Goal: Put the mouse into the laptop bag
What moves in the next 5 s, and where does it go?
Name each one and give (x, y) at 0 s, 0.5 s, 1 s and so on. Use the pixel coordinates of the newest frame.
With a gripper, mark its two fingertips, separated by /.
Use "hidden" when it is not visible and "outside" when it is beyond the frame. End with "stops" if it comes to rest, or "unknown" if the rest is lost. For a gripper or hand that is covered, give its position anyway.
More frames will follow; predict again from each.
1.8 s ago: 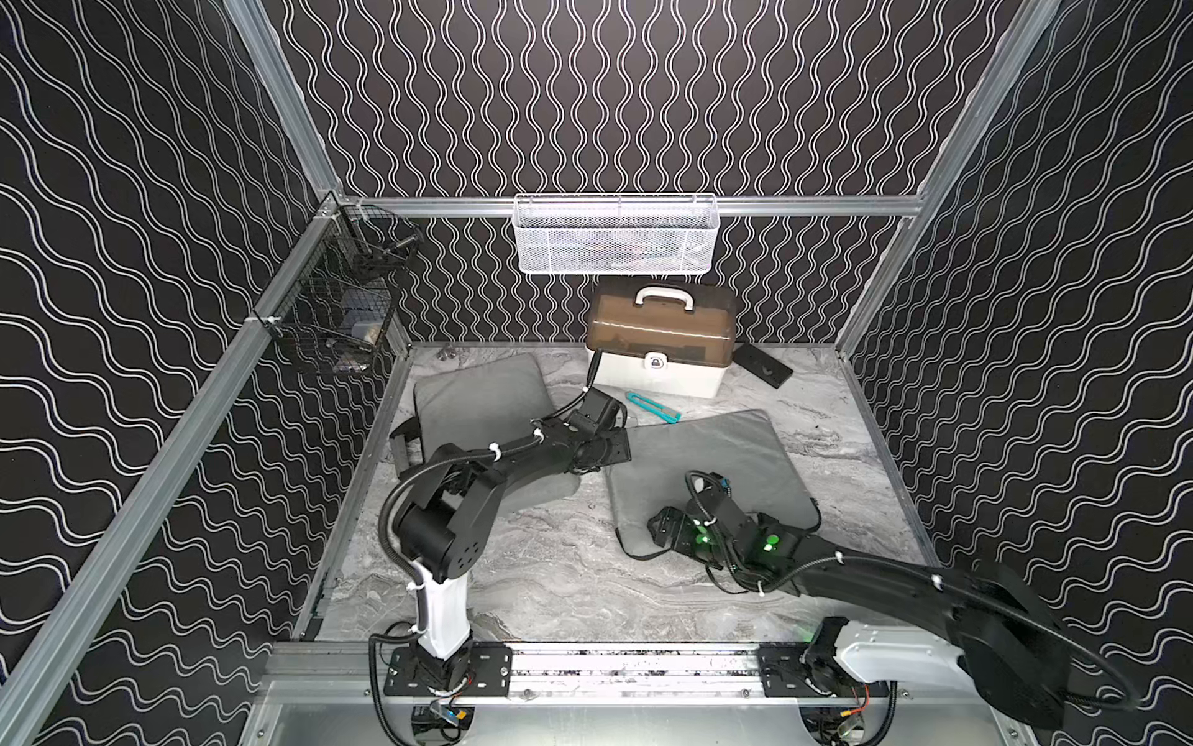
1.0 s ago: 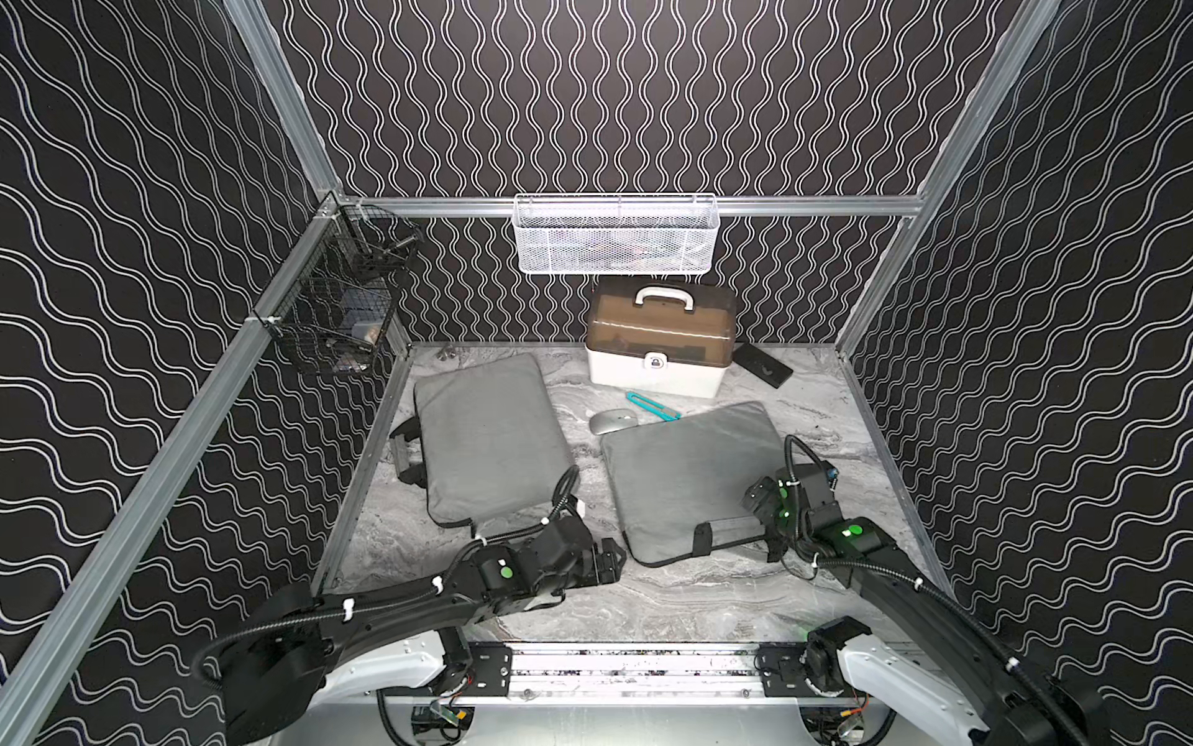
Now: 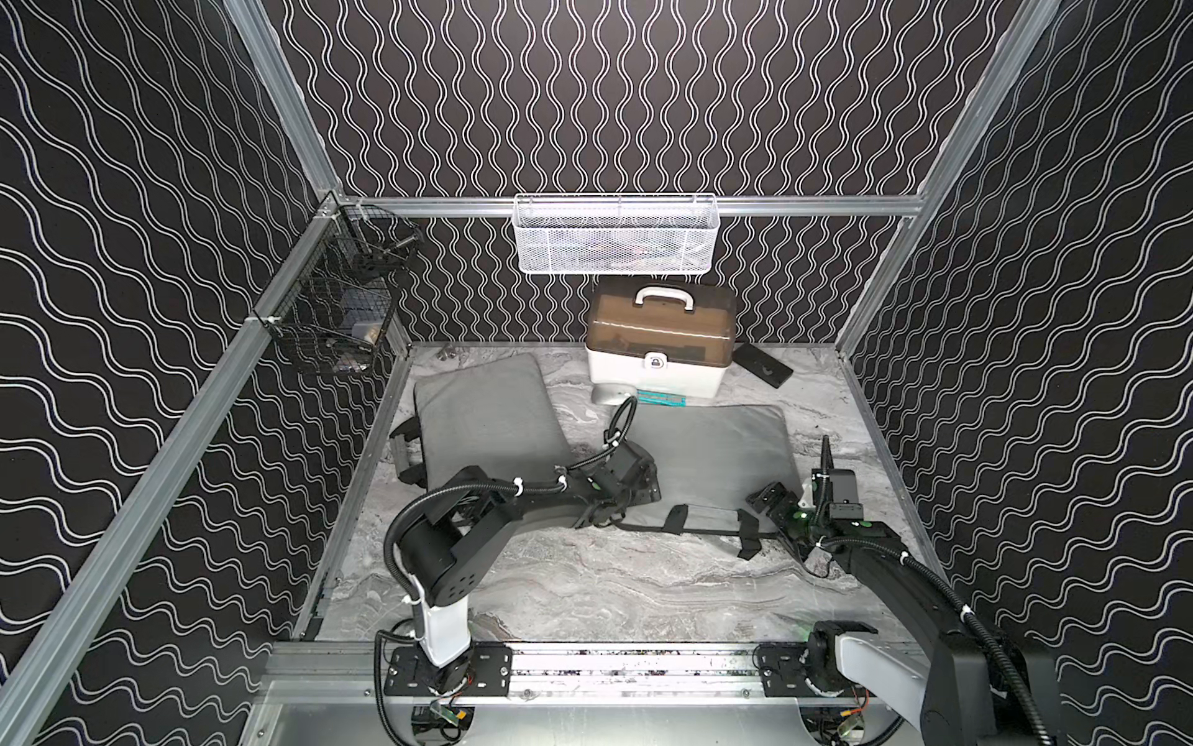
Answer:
grey laptop bag with black handles: (705, 468) (693, 466) (693, 468) (674, 468) (662, 470) (661, 460) (657, 463) (658, 466) (673, 479) stops
second grey laptop bag: (492, 436) (492, 436) (492, 436) (485, 434) (475, 431) (475, 431) (474, 430) (471, 429) stops
silver computer mouse: (613, 395) (602, 390) (602, 390) (594, 386) (592, 382) stops
robot's left gripper: (622, 489)/(657, 483) (594, 485)/(630, 474) (591, 507)/(631, 496) (609, 511)/(649, 502) (608, 508)/(646, 499) (614, 497)/(615, 497) (604, 508)/(606, 507) (608, 491)/(610, 490) (608, 478)/(610, 478) (603, 462)/(605, 462) (602, 458)/(604, 457)
robot's right gripper: (747, 499)/(775, 533) (750, 482)/(782, 516) (761, 484)/(790, 521) (713, 514)/(743, 542) (729, 522)/(767, 551) (724, 519)/(764, 545) (716, 502)/(748, 522) (719, 524)/(721, 525) (702, 556)/(727, 566) (702, 573)/(722, 578) (682, 582)/(703, 583)

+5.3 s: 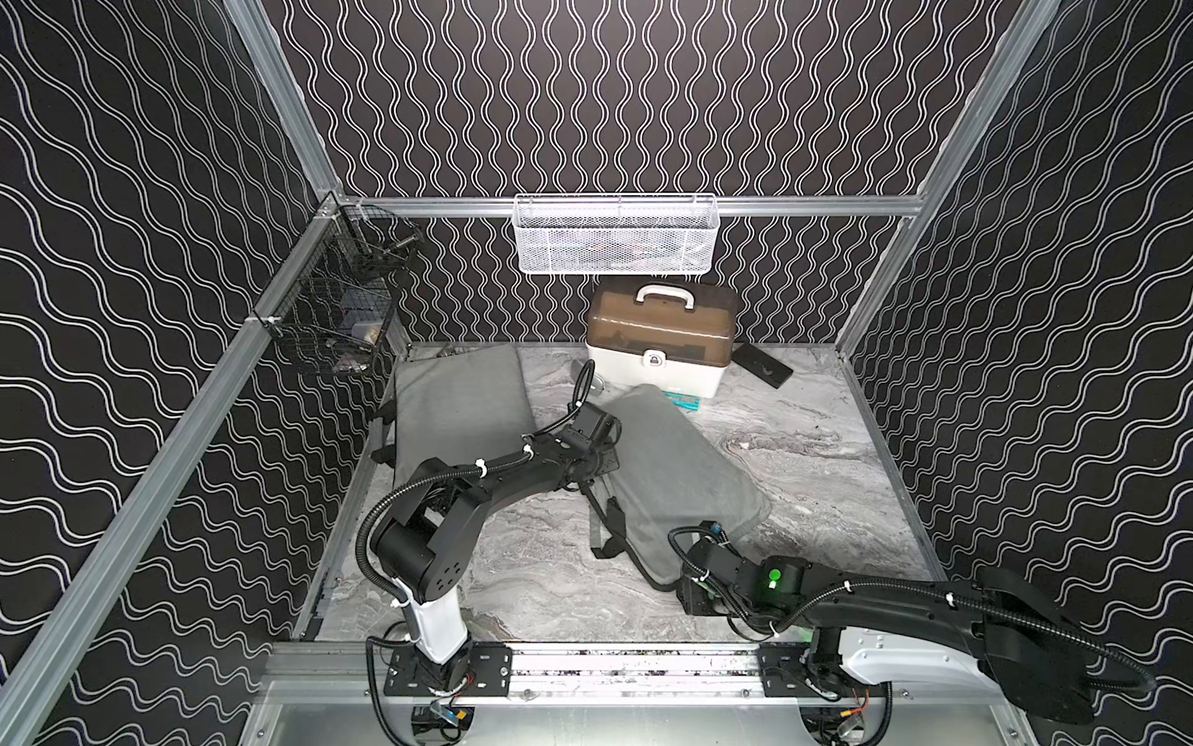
grey laptop bag with black handles: (671, 483) (671, 483) (672, 483) (676, 482) (682, 477) (688, 471) (692, 473) (709, 486) (714, 489) (701, 488) (687, 488)
robot's left gripper: (602, 457)/(604, 457) (602, 458)/(604, 458) (602, 458)/(603, 457) (569, 481)/(606, 466) (624, 535)/(666, 530) (672, 524)/(675, 523) (643, 513)/(675, 509) (574, 482)/(607, 467) (621, 476)/(625, 475) (619, 495)/(622, 494) (595, 503)/(599, 502)
robot's right gripper: (677, 593)/(699, 593) (676, 588)/(690, 588) (691, 591)/(693, 591) (707, 587)/(709, 587) (736, 571)/(737, 572) (718, 585)/(720, 585) (743, 576)/(744, 577) (795, 569)/(796, 570) (781, 571)/(783, 573) (757, 572)/(758, 574) (785, 558)/(786, 559)

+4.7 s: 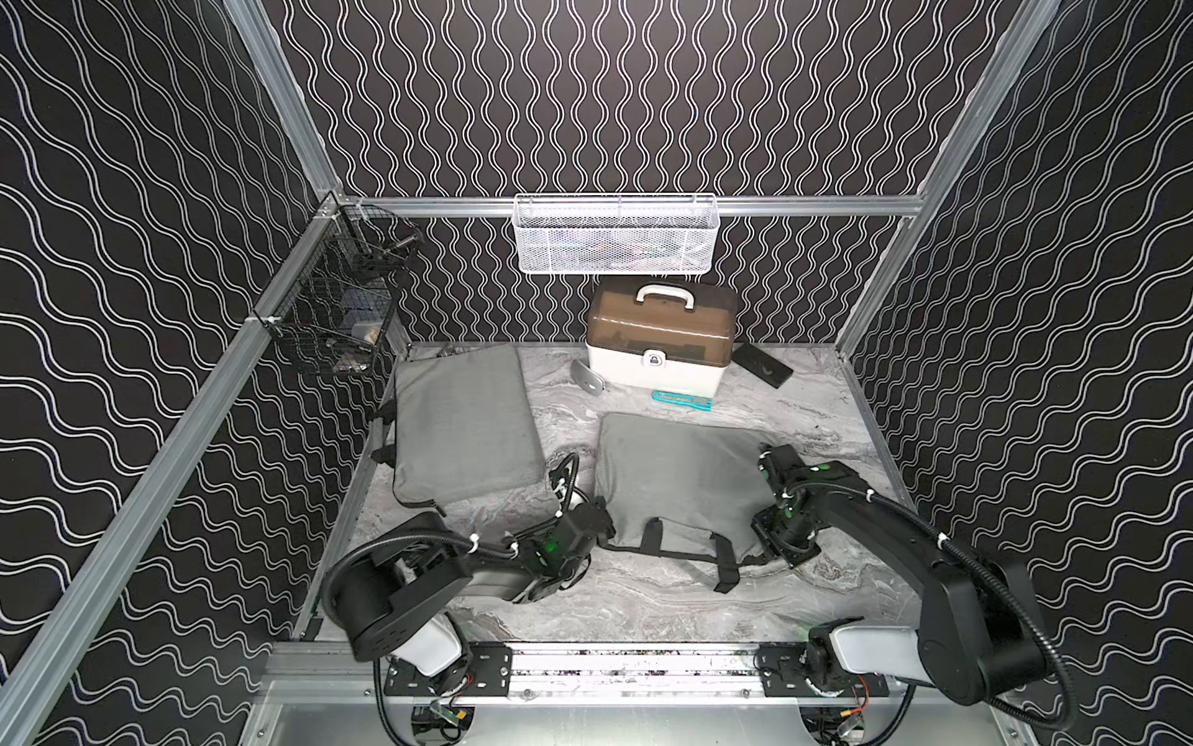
robot's left gripper: (601, 501)/(604, 500) (597, 510)/(600, 509) (604, 513)/(607, 512) (594, 511)/(597, 510) (602, 522)/(631, 516) (593, 501)/(630, 492) (620, 501)/(623, 501) (609, 501)/(612, 500) (601, 529)/(623, 523) (612, 529)/(626, 526) (617, 525)/(621, 523)
robot's right gripper: (769, 556)/(770, 557) (783, 560)/(784, 561) (765, 550)/(766, 551) (772, 559)/(772, 560) (793, 531)/(794, 532) (803, 537)/(804, 538) (790, 549)/(791, 551) (764, 553)/(765, 554) (785, 497)/(786, 498) (786, 514)/(787, 515) (773, 528)/(774, 529)

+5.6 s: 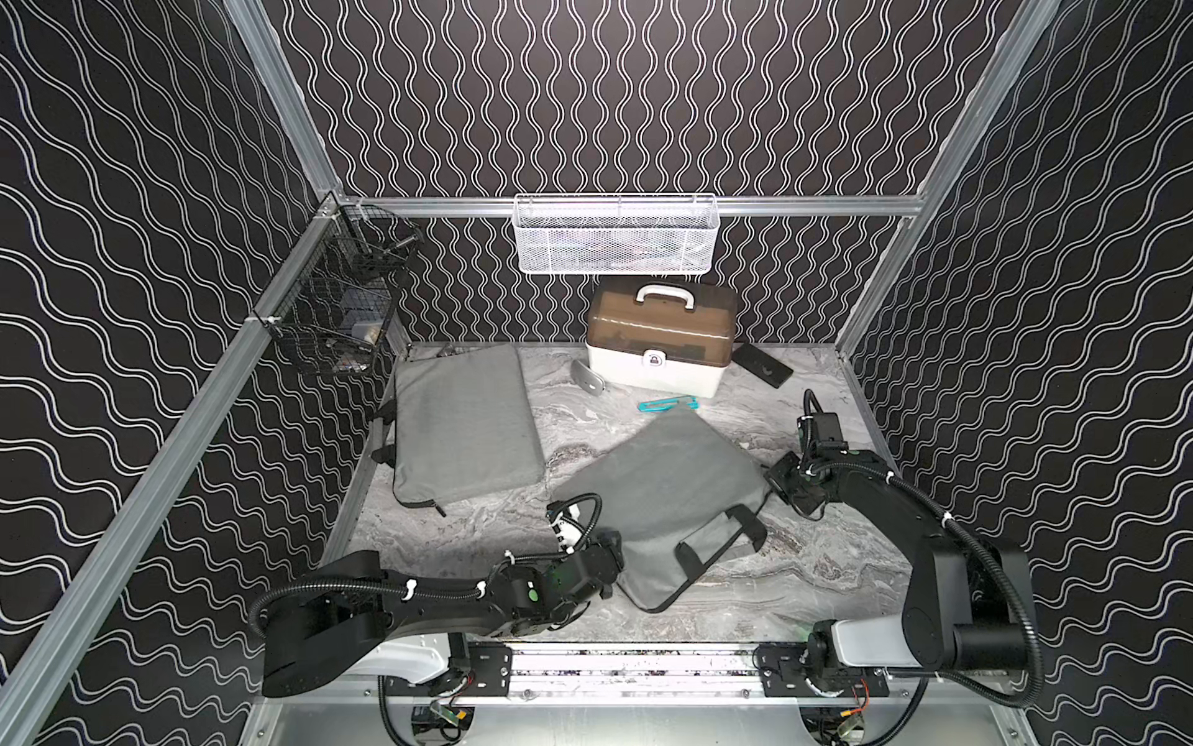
robot's left gripper: (595, 544)/(620, 535) (585, 550)/(628, 536) (600, 550)/(621, 543) (606, 541)/(612, 539) (591, 527)/(594, 526) (587, 525)/(591, 524) (579, 525)/(583, 523) (592, 497)/(636, 484) (681, 459)/(727, 460) (722, 459)/(761, 462) (727, 451)/(765, 454)
robot's right gripper: (776, 488)/(777, 489) (772, 491)/(773, 492) (765, 517)/(766, 518) (748, 519)/(749, 520) (763, 548)/(764, 549) (743, 563)/(744, 564) (744, 546)/(745, 547) (779, 519)/(779, 520) (767, 477)/(768, 478) (759, 494)/(760, 495) (750, 510)/(750, 511)

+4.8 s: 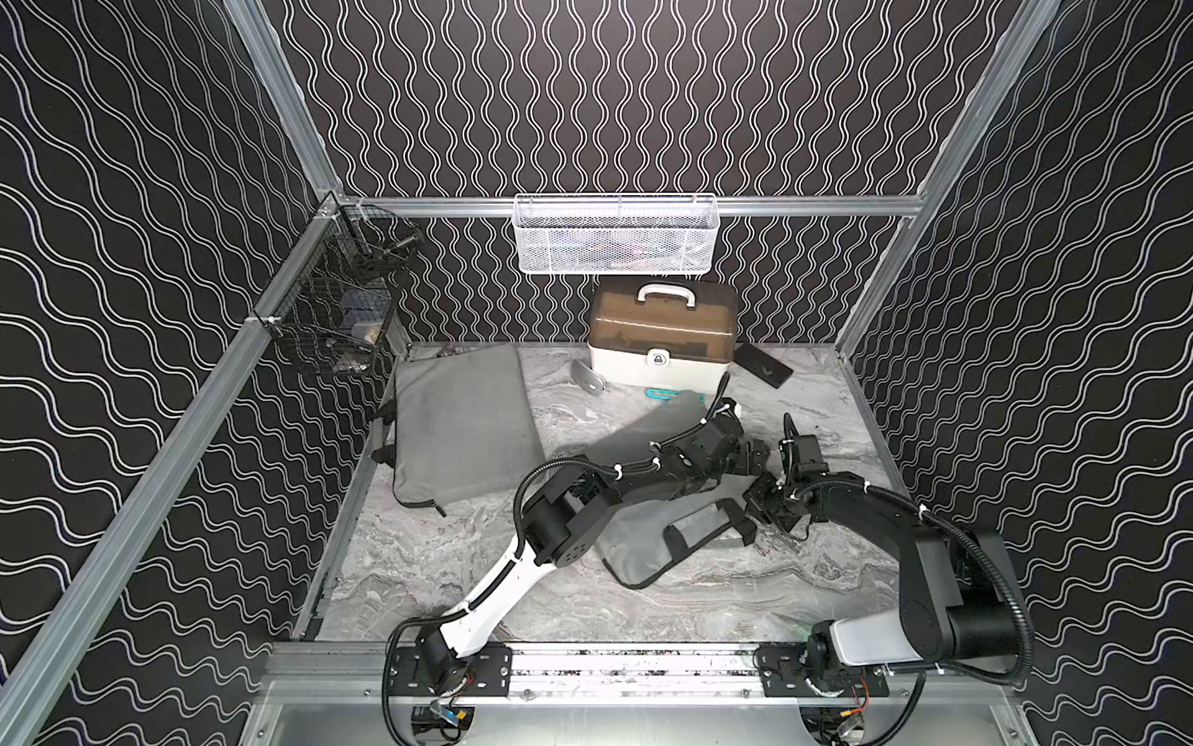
grey laptop bag with black handles: (664, 485) (651, 513) (651, 528) (651, 528) (655, 501) (671, 489) (676, 484) (664, 479) (666, 480) (672, 483) (685, 481)
robot's left gripper: (728, 455)/(765, 458) (693, 462)/(734, 462) (677, 475)/(720, 470) (689, 478)/(734, 471) (720, 470)/(763, 463) (663, 481)/(705, 469) (568, 534)/(611, 518) (610, 525)/(629, 518) (616, 519)/(631, 513) stops
robot's right gripper: (745, 508)/(746, 509) (752, 509)/(752, 510) (751, 510)/(751, 511) (742, 506)/(742, 507) (741, 505)/(742, 506) (765, 505)/(766, 506) (770, 502)/(771, 503) (728, 512)/(729, 513) (723, 520)/(723, 520) (725, 537)/(726, 538) (676, 551)/(677, 552)

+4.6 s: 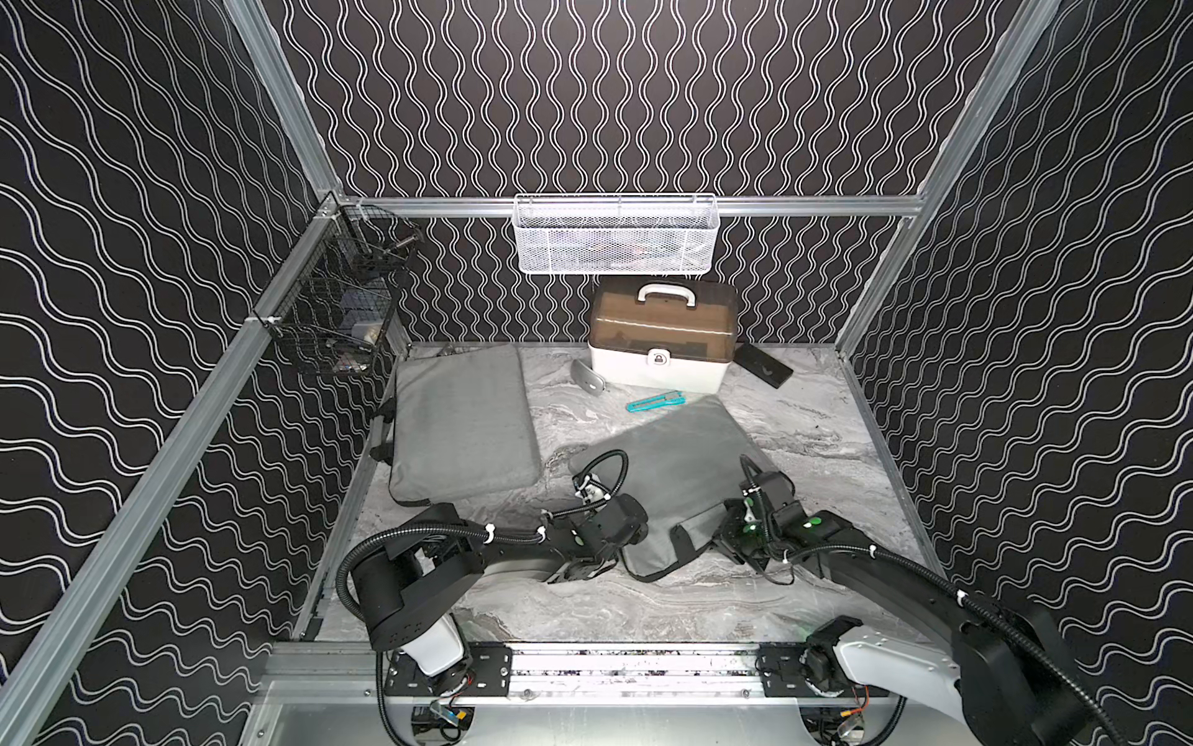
grey laptop bag with black handles: (673, 483) (688, 480) (702, 478) (707, 478) (712, 479) (698, 475) (693, 473) (702, 476) (702, 476) (695, 474) (691, 472)
teal utility knife: (654, 401) (654, 401) (654, 401) (654, 401) (654, 401) (649, 401) (628, 405) (611, 408) stops
robot's left gripper: (624, 519)/(628, 518) (621, 519)/(627, 516) (583, 518)/(621, 497) (605, 505)/(642, 486) (634, 486)/(637, 484) (623, 489)/(626, 487) (590, 524)/(624, 503) (605, 507)/(618, 499) (611, 497)/(615, 495) (592, 541)/(625, 519) (653, 522)/(657, 519)
robot's right gripper: (711, 543)/(712, 543) (675, 552)/(676, 552) (747, 532)/(747, 533) (739, 538)/(740, 539) (721, 550)/(721, 550) (682, 565)/(683, 566) (742, 546)/(743, 547) (740, 551)/(741, 553) (704, 575)/(704, 576) (710, 554)/(711, 555) (705, 564)/(706, 565)

